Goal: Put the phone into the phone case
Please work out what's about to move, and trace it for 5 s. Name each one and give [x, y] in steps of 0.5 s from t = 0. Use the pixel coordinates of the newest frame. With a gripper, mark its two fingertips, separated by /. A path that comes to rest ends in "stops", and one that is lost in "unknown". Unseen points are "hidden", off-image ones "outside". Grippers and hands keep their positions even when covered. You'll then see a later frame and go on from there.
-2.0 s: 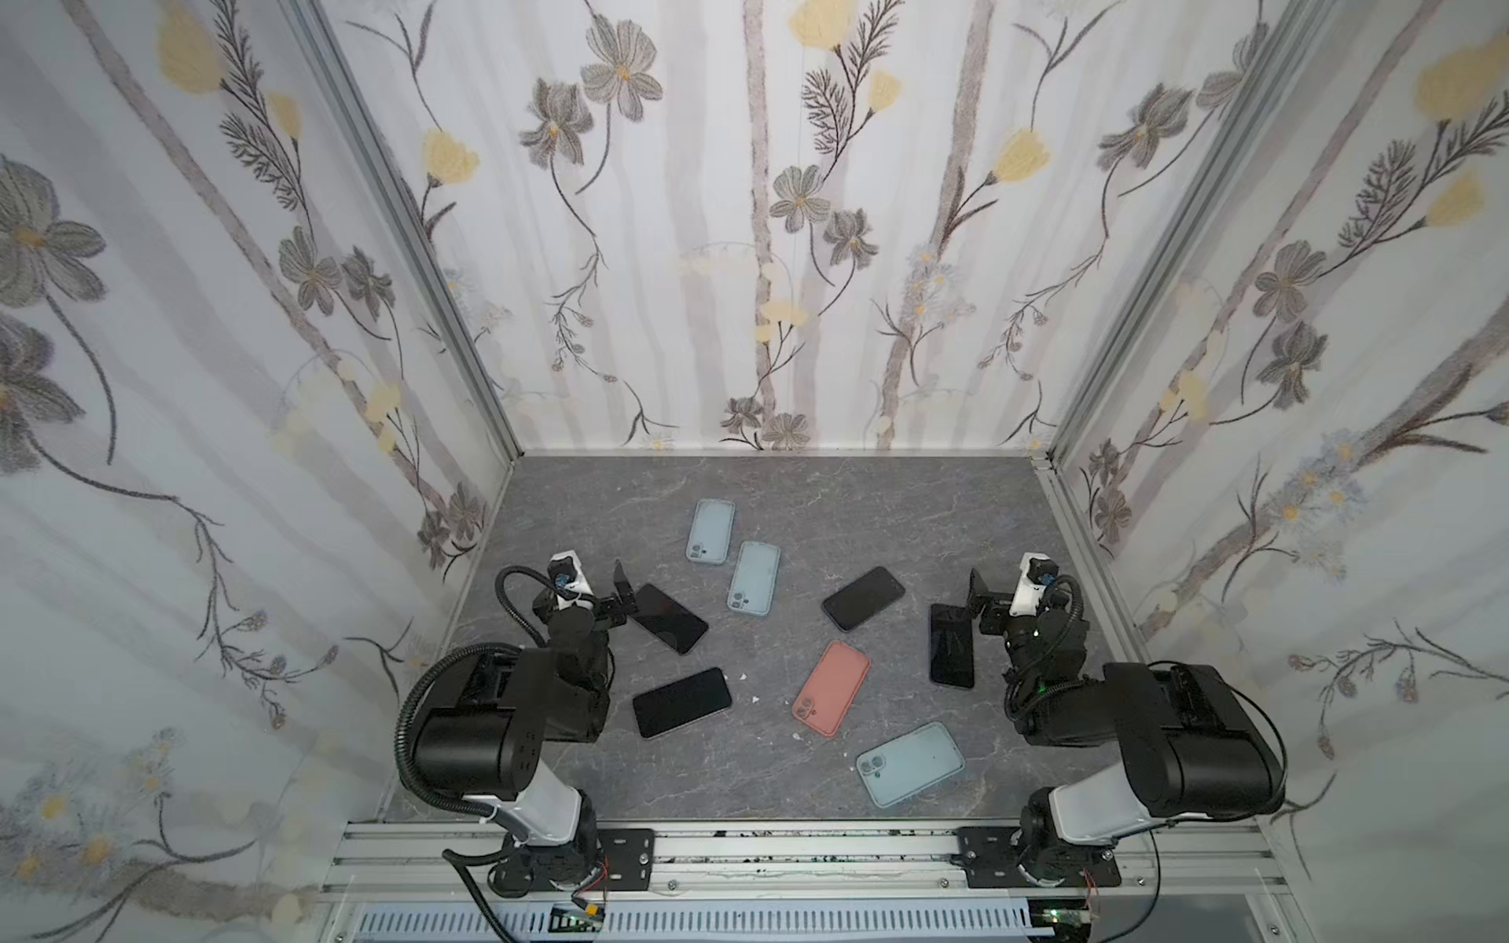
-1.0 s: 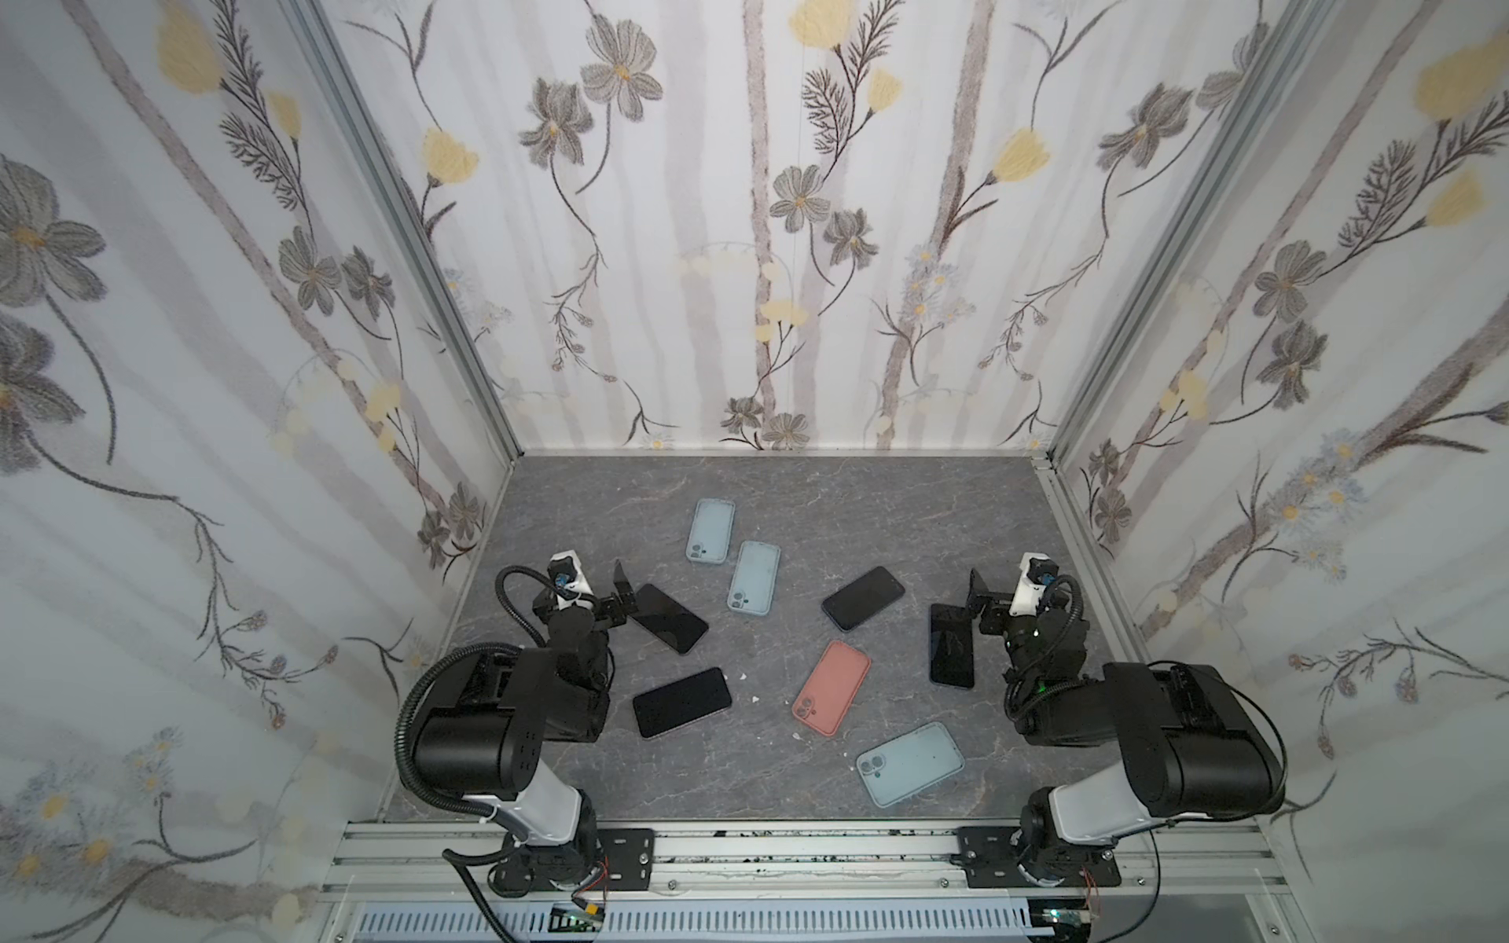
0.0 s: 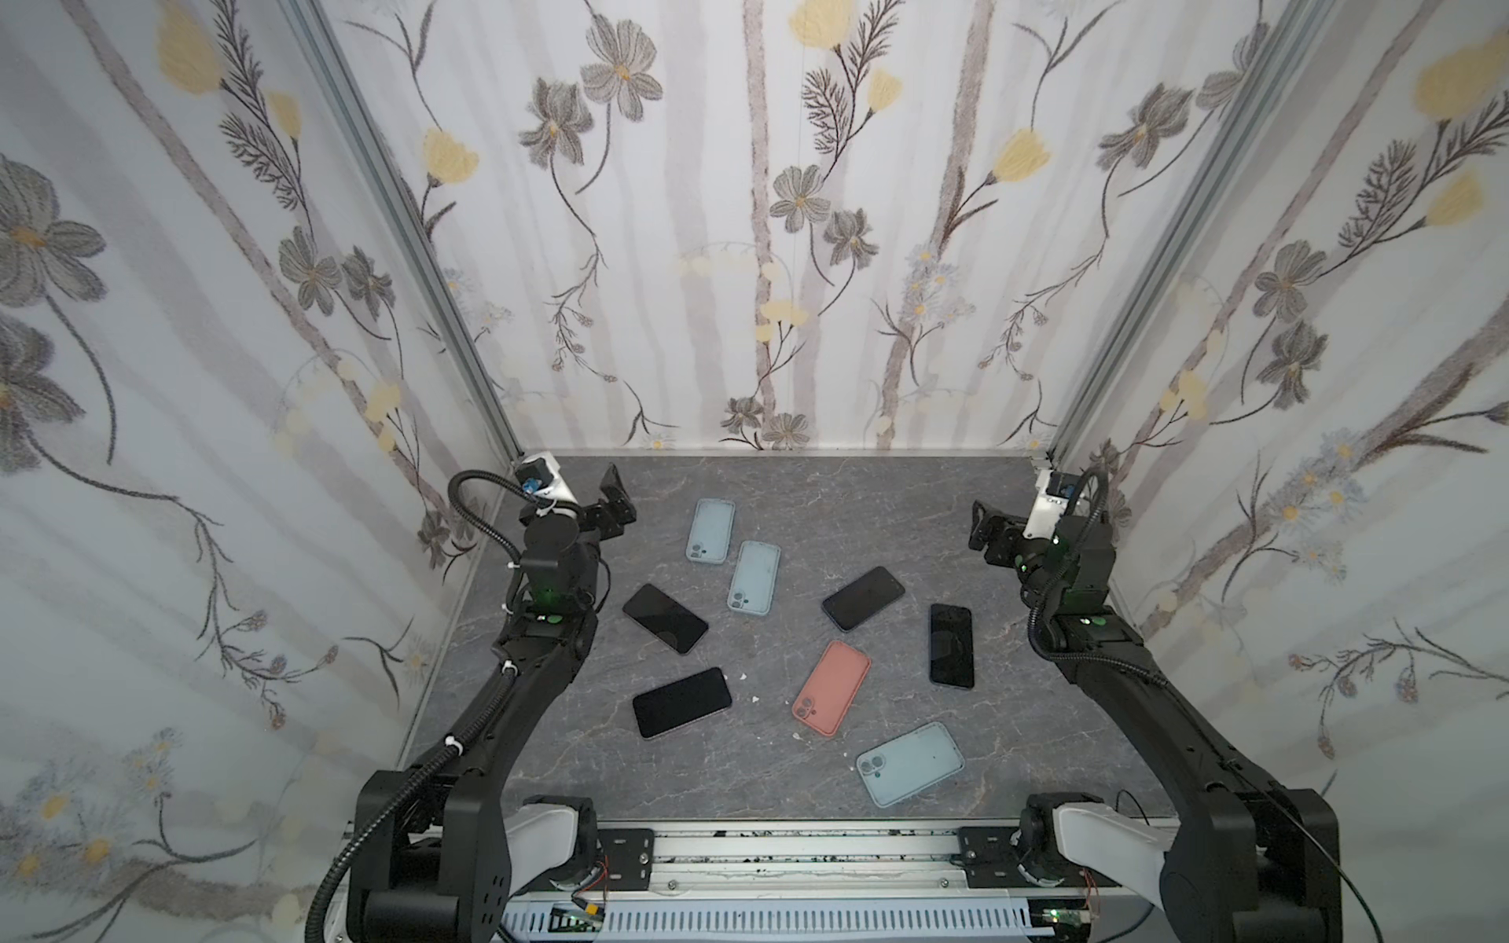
robot's left gripper: [552, 484]/[608, 469] [738, 543]/[784, 572] [784, 637]/[823, 679] [775, 656]/[821, 688] [770, 652]/[819, 681] [769, 646]/[818, 675] [767, 645]/[816, 674] [767, 641]/[817, 670] [768, 640]/[819, 666] [762, 639]/[814, 661] [762, 626]/[813, 643]
robot's right gripper: [977, 502]/[1027, 511] [909, 599]/[960, 613] [930, 656]/[980, 675] [939, 641]/[995, 660] [927, 642]/[979, 655] [929, 659]/[977, 668] stops

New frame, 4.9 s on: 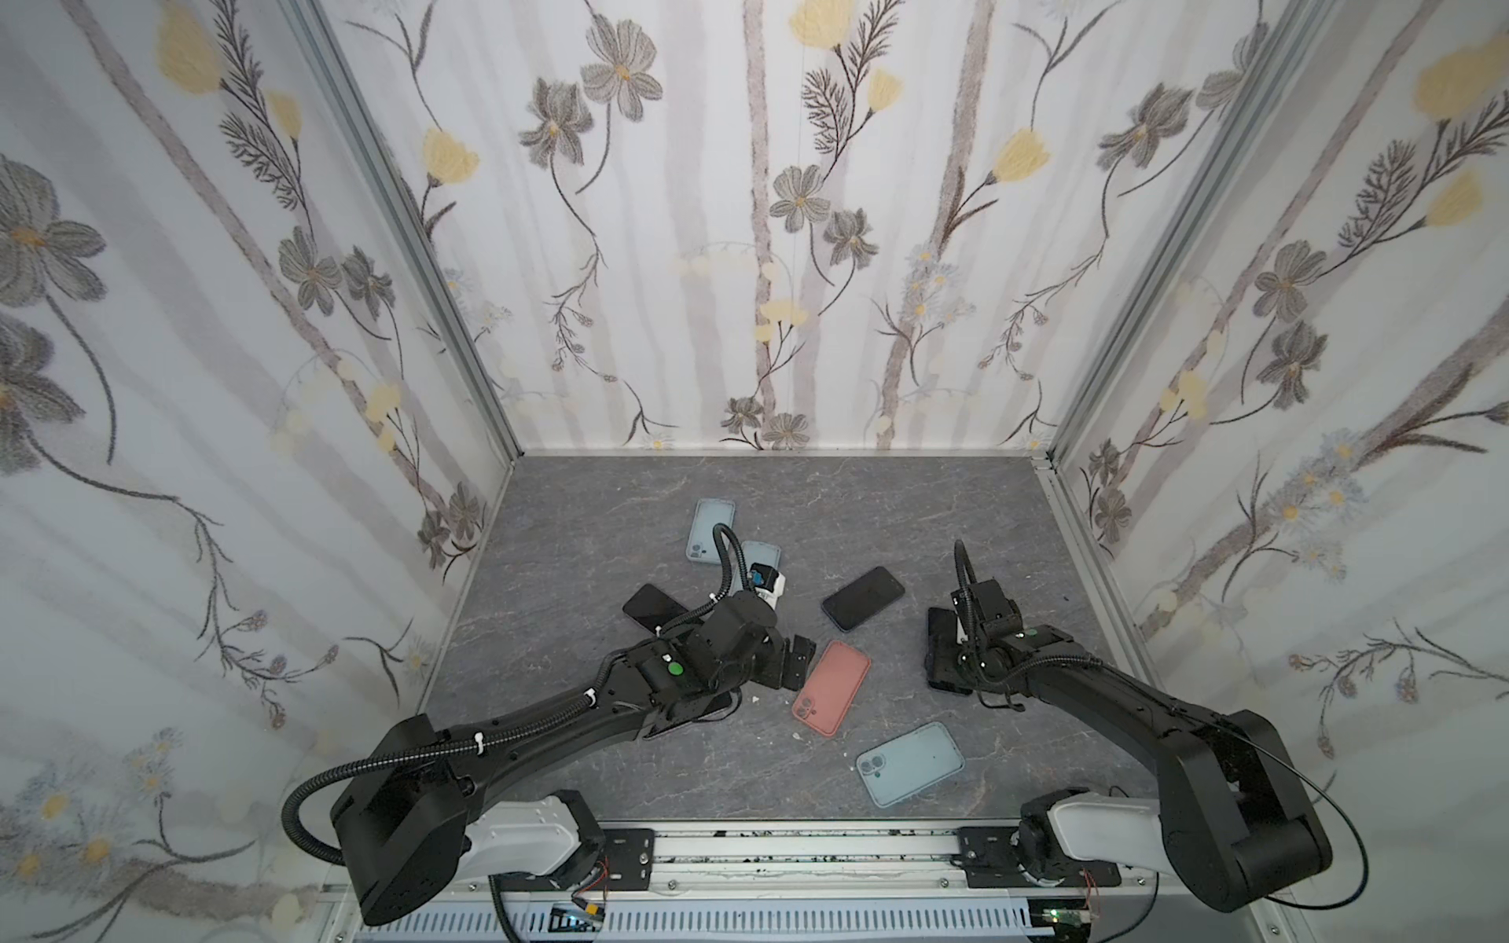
black phone: [950, 651] [955, 632] [927, 608] [887, 596] [873, 596] [848, 570] [804, 508] [780, 479] [774, 476] [784, 478] [825, 477]
robot's left gripper: [761, 630]/[813, 649] [771, 600]/[822, 614] [807, 552]/[850, 559] [840, 554]/[864, 557] [848, 561]/[852, 561] [831, 559]/[832, 559] [762, 490]/[762, 490] [721, 476]/[721, 477] [711, 476]/[711, 477] [713, 481]/[713, 482] [704, 473]/[708, 480]
robot's right gripper: [930, 663]/[967, 670] [931, 645]/[969, 651] [908, 625]/[944, 623] [871, 621]/[904, 605] [856, 626]/[887, 606] [849, 608]/[898, 583] [901, 514]/[927, 512] [851, 498]/[855, 496] [828, 498]/[826, 492] [821, 493]/[820, 491] [832, 496]/[832, 495]

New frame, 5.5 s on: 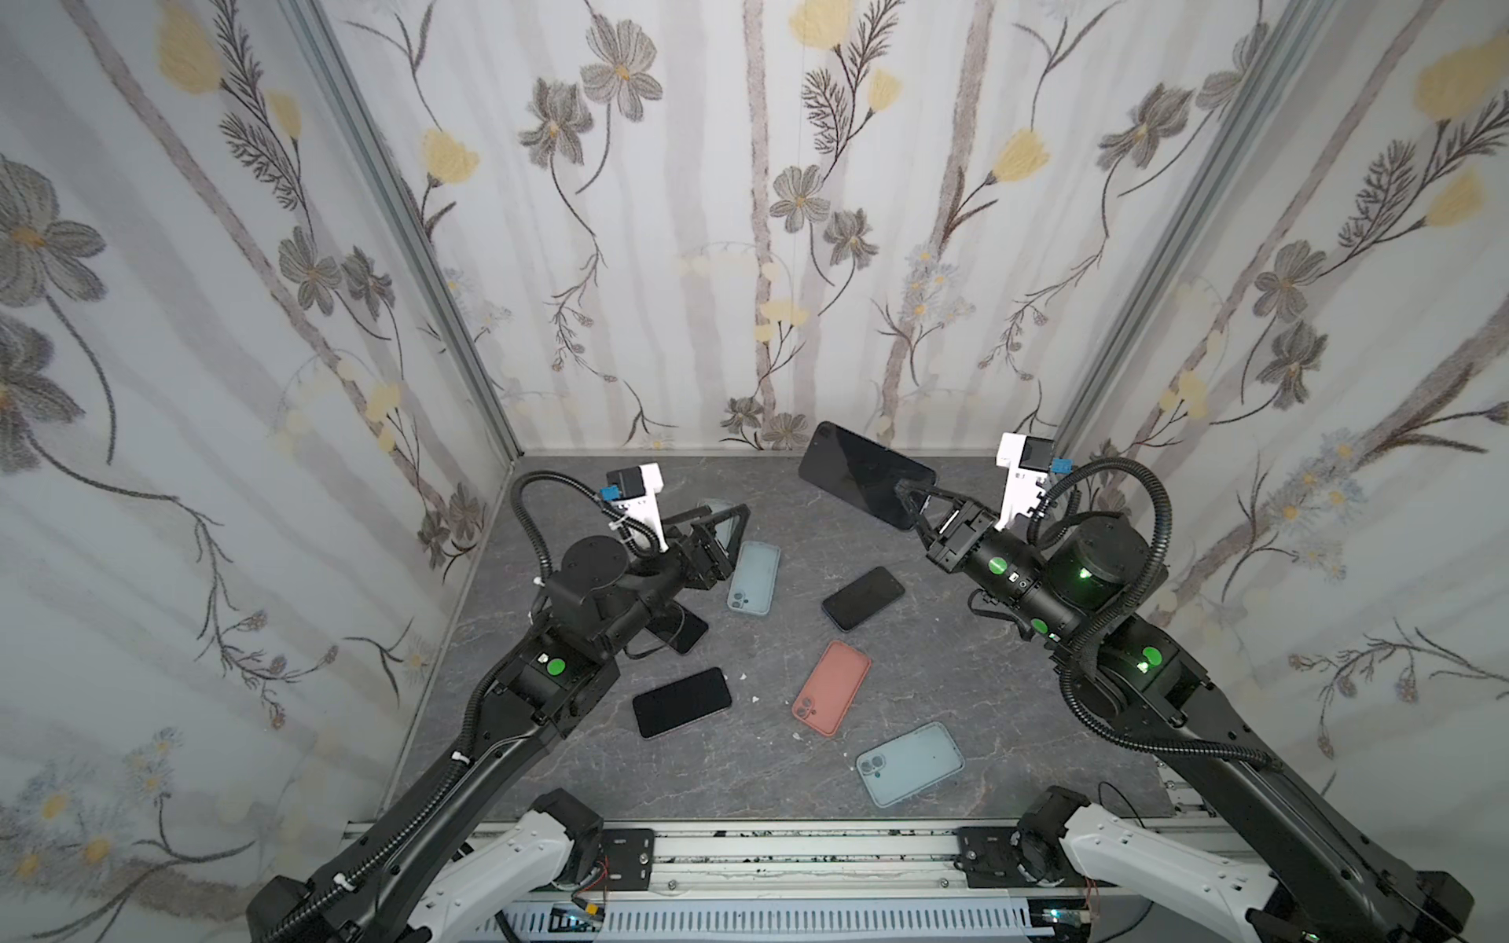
black phone: [865, 476] [892, 481] [908, 484] [910, 486] [908, 488] [908, 486] [915, 486] [920, 490] [914, 494] [904, 515] [853, 637]
pink phone case: [830, 688] [830, 688] [830, 688] [830, 688] [820, 677] [806, 662] [804, 660] [804, 662] [811, 681] stops
robot's left gripper: [709, 507]/[743, 508] [782, 600]/[821, 624] [795, 664]/[827, 701] [778, 672]/[804, 710] [757, 659]/[784, 691] [744, 638]/[770, 666] [776, 622]/[802, 649] [806, 636]/[830, 661] [833, 652]/[853, 680] [802, 623]/[829, 648] [728, 613]/[764, 623]
robot's right gripper: [899, 486]/[900, 486] [930, 483]/[931, 483] [931, 488]/[933, 489] [936, 489]/[938, 490] [933, 493]/[934, 493] [933, 490]/[935, 491] [939, 489]/[941, 490] [944, 494]/[946, 494] [941, 497]/[943, 497] [930, 511]/[932, 511] [867, 629]/[868, 630]

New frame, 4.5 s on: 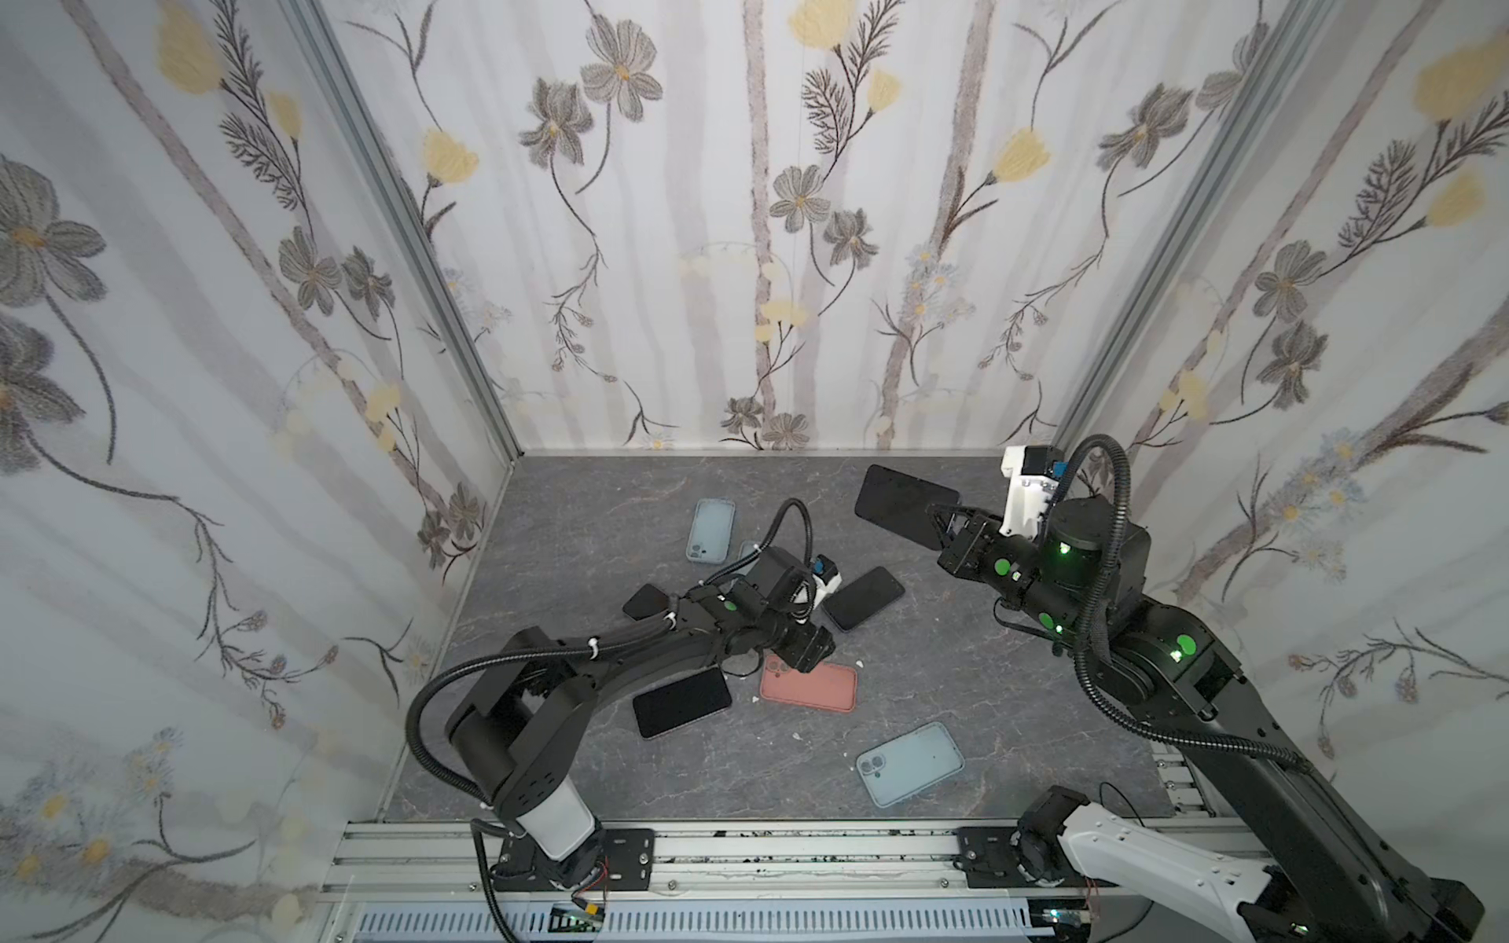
black phone: [908, 507] [857, 628] [838, 651] [822, 666] [816, 674] [814, 674] [811, 674] [807, 676] stops
robot's left gripper: [809, 625]/[836, 650] [729, 611]/[765, 622] [746, 639]/[776, 643] [749, 653]/[777, 654] [754, 658]/[778, 658] [758, 668]/[776, 668] stops
robot's right gripper: [931, 507]/[933, 508] [870, 621]/[872, 622] [846, 658]/[847, 660] [832, 666]/[834, 667] [831, 670]/[832, 671] [831, 668]/[833, 669] [831, 670]/[832, 671] [830, 677]/[831, 678] [826, 680]/[827, 681] [820, 678]/[824, 681] [819, 686]/[837, 694]

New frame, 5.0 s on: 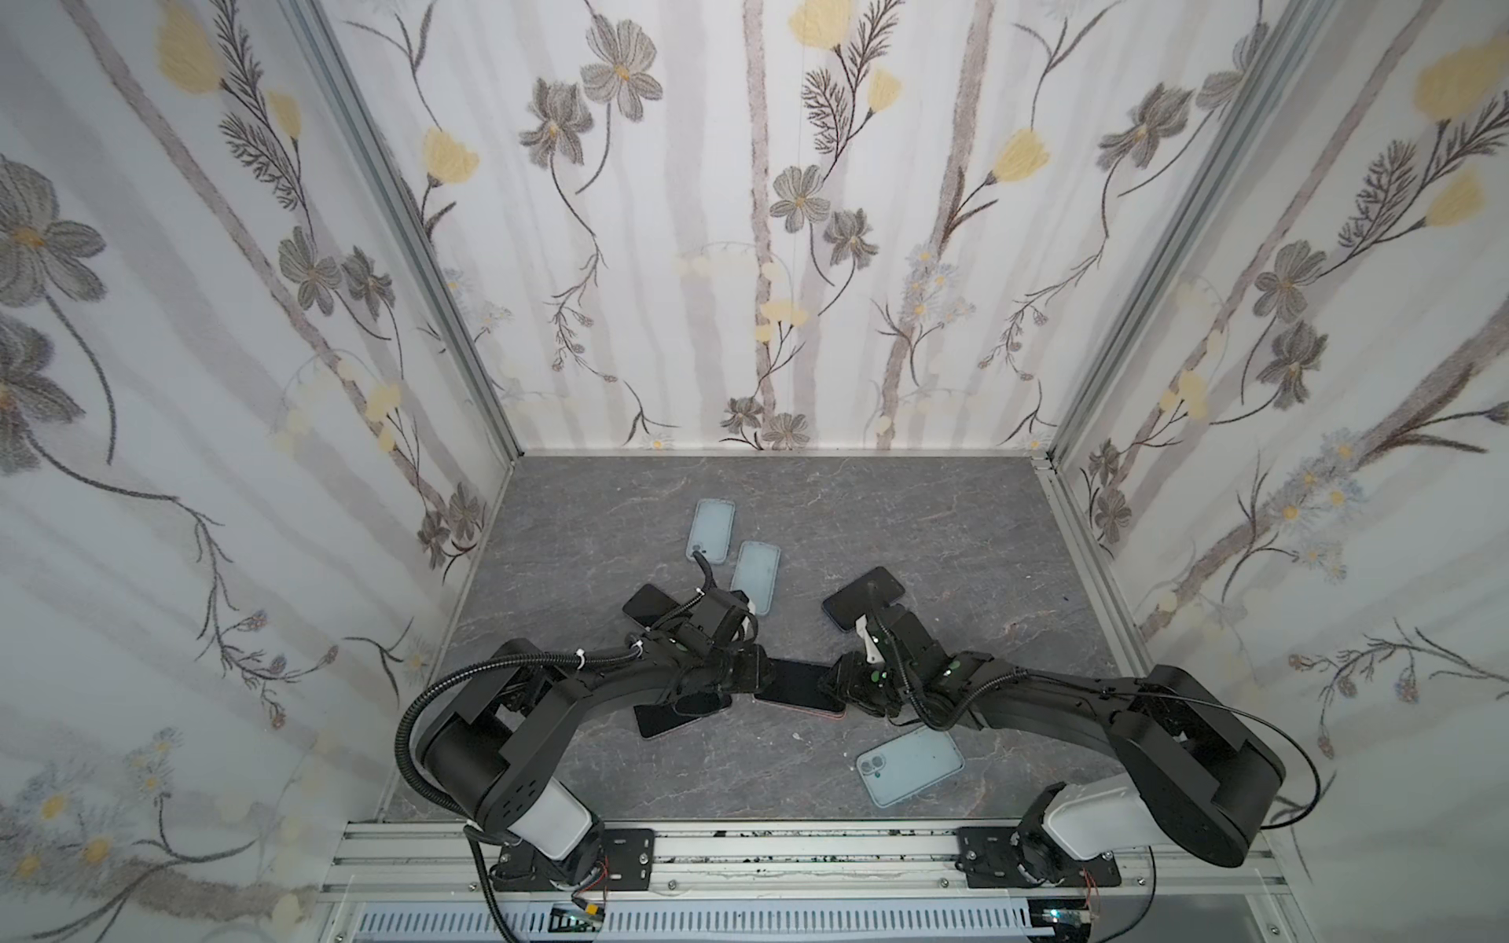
robot's right gripper: [819, 686]/[837, 694] [836, 688]/[852, 695] [842, 707]/[849, 710] [839, 710]/[842, 711] [840, 710]/[847, 711] [842, 717]/[846, 717] [833, 701]/[842, 702] [830, 668]/[841, 668] [845, 675]/[852, 675] [840, 684]/[845, 684] [842, 689]/[846, 689]

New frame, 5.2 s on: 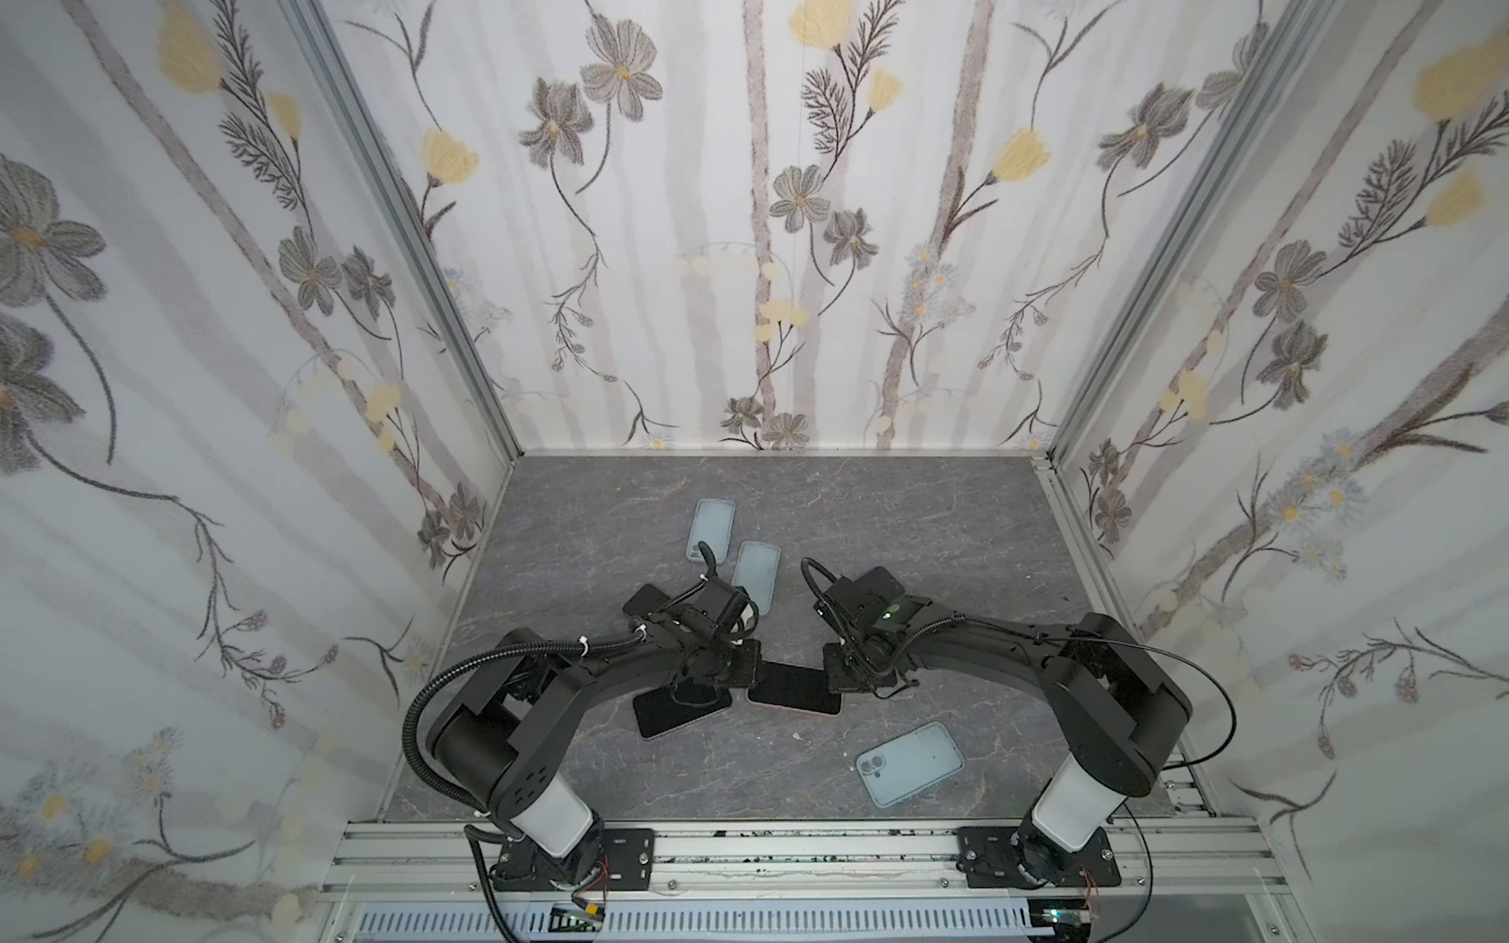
black phone: [797, 686] [797, 686] [797, 686] [797, 686] [797, 686] [799, 684] [814, 669] [842, 644] [927, 580] [997, 549] [1004, 530]
pink phone case: [797, 688] [797, 688] [797, 688] [797, 688] [797, 688] [799, 686] [814, 670] [842, 644] [927, 580] [997, 550] [1004, 533]
robot's left gripper: [753, 672]/[766, 673] [753, 619]/[769, 622] [713, 588]/[754, 619] [710, 633]/[739, 698] [707, 645]/[731, 712] [708, 650]/[731, 718] [707, 648]/[730, 716] [707, 617]/[741, 681] [723, 587]/[763, 642] [755, 544]/[800, 588] [757, 551]/[804, 587]
robot's right gripper: [841, 688]/[845, 688] [812, 636]/[824, 632] [799, 645]/[822, 611] [793, 698]/[815, 646] [791, 717]/[811, 666] [793, 710]/[809, 666] [801, 705]/[817, 668] [826, 656]/[854, 629] [909, 587]/[946, 578] [979, 544]/[1017, 547] [983, 530]/[1018, 533]

